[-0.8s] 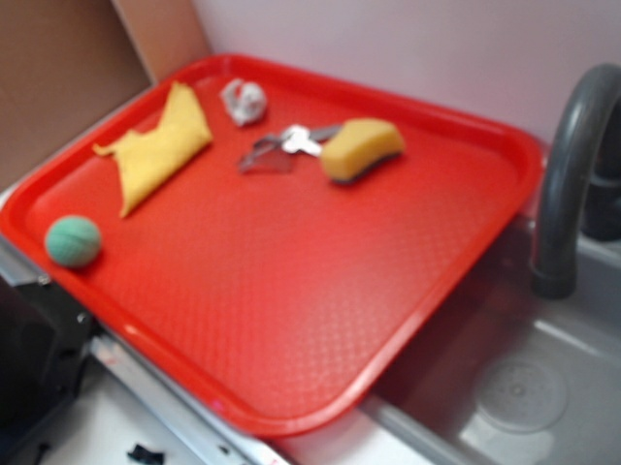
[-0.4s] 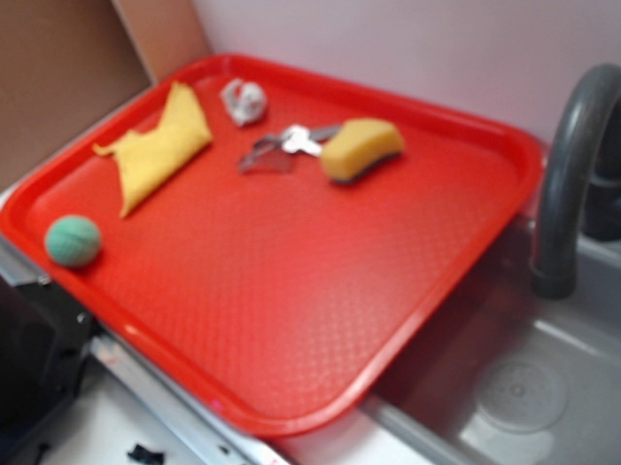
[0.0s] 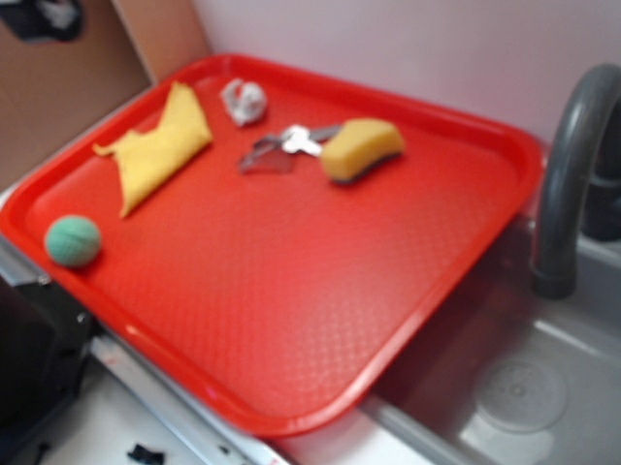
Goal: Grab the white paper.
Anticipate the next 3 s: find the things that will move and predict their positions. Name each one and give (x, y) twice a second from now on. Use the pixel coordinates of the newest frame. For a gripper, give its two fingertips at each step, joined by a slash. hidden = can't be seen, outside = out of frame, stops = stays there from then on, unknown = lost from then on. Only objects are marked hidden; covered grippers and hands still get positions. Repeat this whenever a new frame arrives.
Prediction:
crumpled white paper: (244, 104) (244, 104) (244, 104) (244, 104) (244, 104) (242, 104) (225, 68)
black robot gripper: outside outside (186, 101)/(247, 89) (202, 104)/(261, 93) (216, 115)/(271, 106) (225, 119)/(261, 114) (213, 79)/(242, 81)

